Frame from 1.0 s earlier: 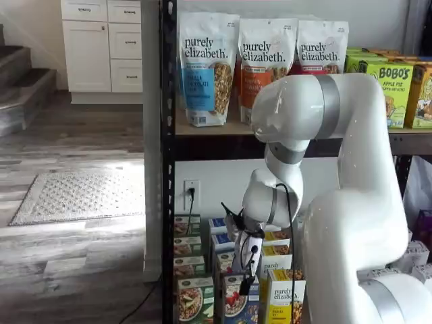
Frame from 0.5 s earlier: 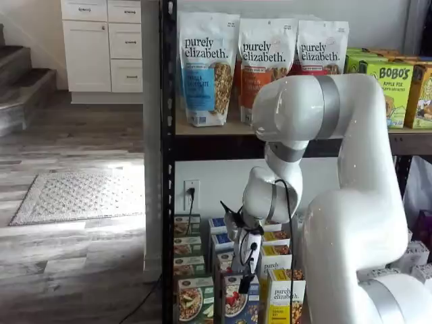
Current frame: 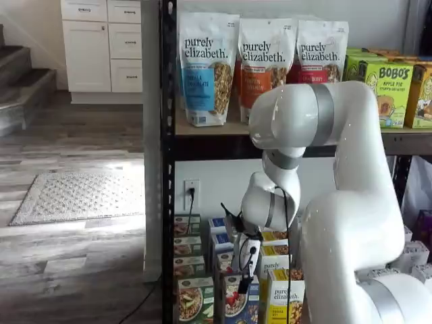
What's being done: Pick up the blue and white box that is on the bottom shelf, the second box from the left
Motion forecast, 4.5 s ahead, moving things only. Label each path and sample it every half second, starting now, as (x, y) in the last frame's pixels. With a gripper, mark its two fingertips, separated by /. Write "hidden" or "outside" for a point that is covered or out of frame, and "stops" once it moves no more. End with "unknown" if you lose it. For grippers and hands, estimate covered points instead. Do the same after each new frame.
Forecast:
blue and white box: (240, 302) (240, 302) (240, 302) (240, 302) (241, 303) (241, 304) (242, 305) (245, 308) (249, 313) (253, 317)
robot gripper: (240, 293)/(244, 293) (241, 294)/(246, 294) (241, 297)/(246, 297) (241, 302)/(246, 302) (241, 302)/(246, 302) (240, 302)/(245, 302) (240, 302)/(245, 302) (242, 305)/(247, 305) (246, 310)/(251, 310) (250, 315)/(255, 315)

